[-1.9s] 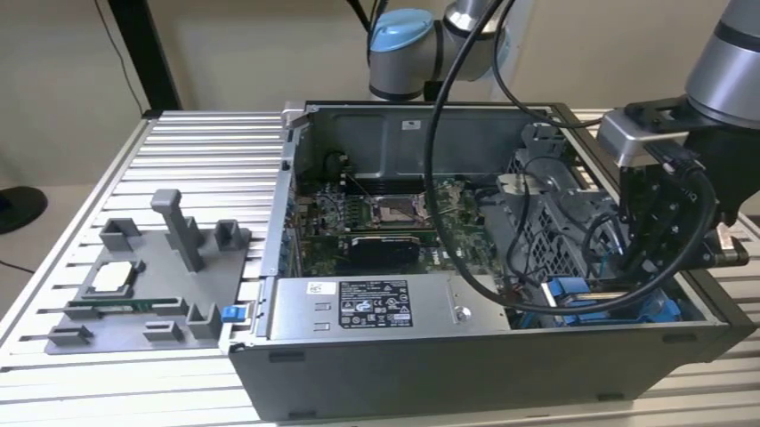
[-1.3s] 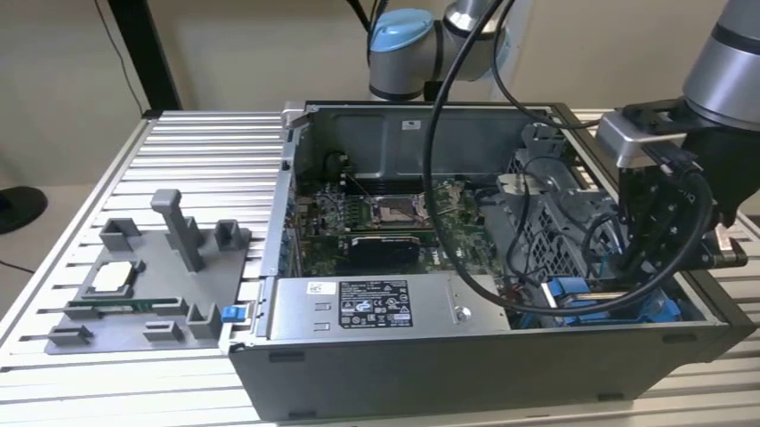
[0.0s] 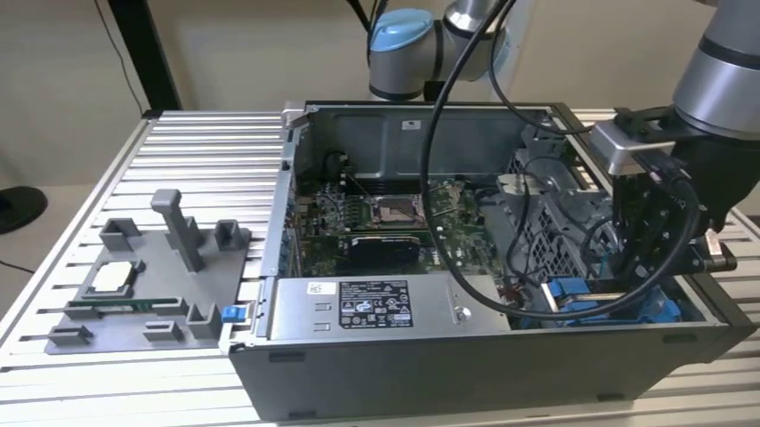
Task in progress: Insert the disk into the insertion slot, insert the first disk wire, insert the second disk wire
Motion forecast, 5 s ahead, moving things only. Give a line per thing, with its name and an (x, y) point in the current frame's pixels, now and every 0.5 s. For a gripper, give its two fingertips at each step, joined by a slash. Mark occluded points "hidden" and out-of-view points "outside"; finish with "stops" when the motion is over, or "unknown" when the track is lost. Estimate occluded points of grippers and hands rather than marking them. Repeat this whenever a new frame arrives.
gripper: (624, 281)/(624, 281) (629, 274)/(629, 274) (640, 260)/(640, 260) (648, 252)/(648, 252) (659, 251)/(659, 251) (673, 249)/(673, 249) (683, 249)/(683, 249) (677, 249)/(677, 249) (654, 210)/(714, 274) (651, 212)/(709, 277) (650, 213)/(709, 277)

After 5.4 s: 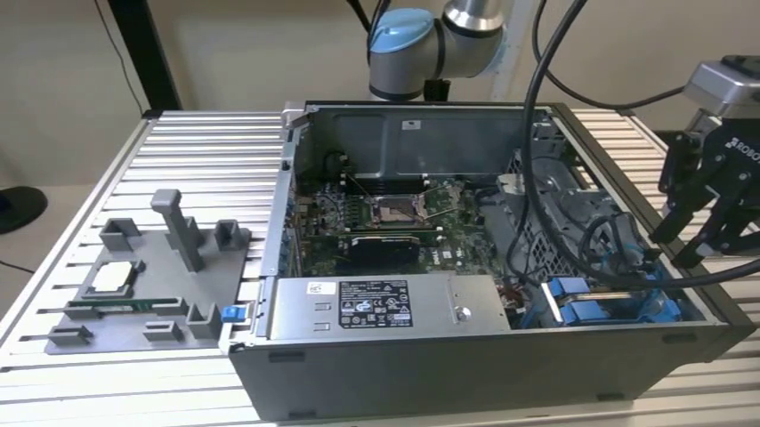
gripper: (650, 213)/(708, 278) (649, 215)/(706, 279) (648, 216)/(705, 281) (647, 217)/(704, 282) (646, 218)/(702, 283) (644, 218)/(700, 282) (643, 216)/(698, 280) (641, 216)/(696, 280) stops

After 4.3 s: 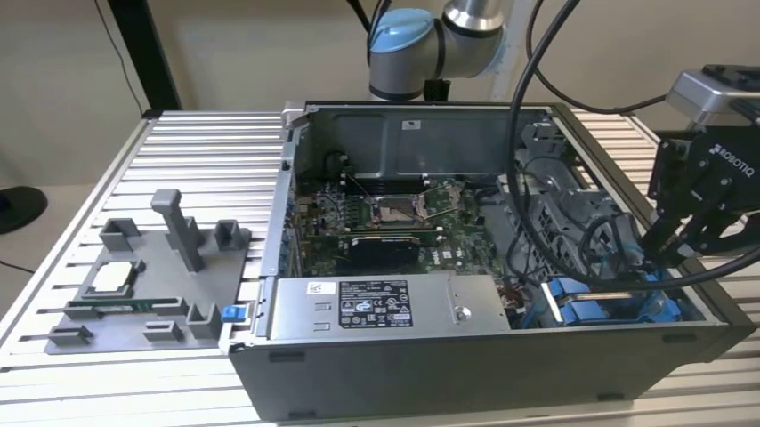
gripper: (638, 216)/(692, 280) (638, 216)/(691, 280) (638, 216)/(691, 279) (654, 253)/(654, 253) (653, 252)/(653, 252) (652, 252)/(652, 252) (654, 249)/(654, 249) (650, 246)/(650, 246) (645, 243)/(645, 243) (641, 241)/(641, 241) (637, 239)/(637, 239)

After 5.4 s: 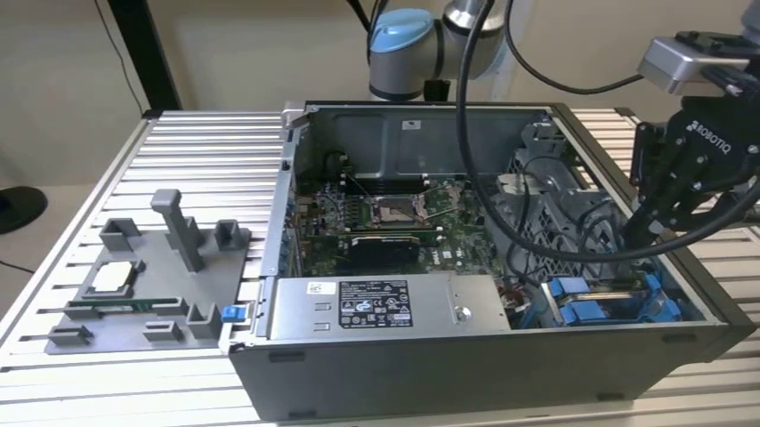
gripper: (633, 239)/(633, 239) (627, 240)/(627, 240) (623, 241)/(623, 241) (621, 242)/(621, 242) (620, 242)/(620, 242) (620, 243)/(620, 243) (620, 246)/(620, 246) (619, 249)/(619, 249) stops

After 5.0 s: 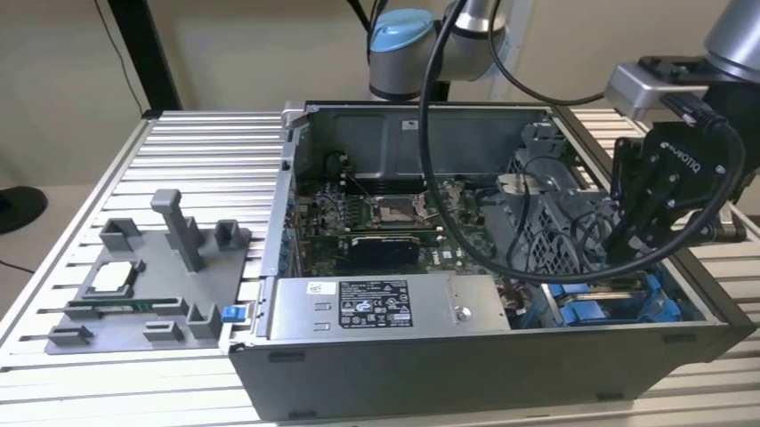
gripper: (616, 253)/(616, 253) (615, 255)/(615, 255) (615, 256)/(615, 256) (615, 256)/(615, 256) (615, 256)/(615, 256) (615, 258)/(615, 258) (611, 263)/(611, 263) stops

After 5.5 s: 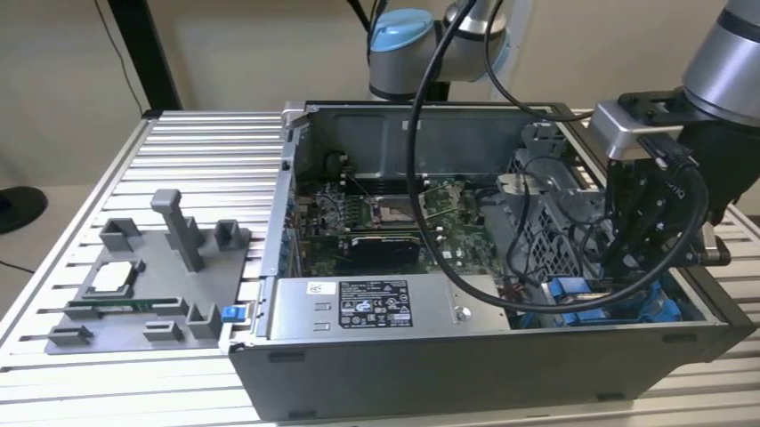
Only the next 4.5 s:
gripper: (613, 268)/(613, 268) (614, 269)/(614, 269) (612, 270)/(612, 270) (612, 272)/(612, 272) (610, 274)/(610, 274) (607, 278)/(607, 278) (593, 239)/(635, 308) (597, 232)/(641, 301) (607, 216)/(655, 286) (617, 199)/(669, 269)

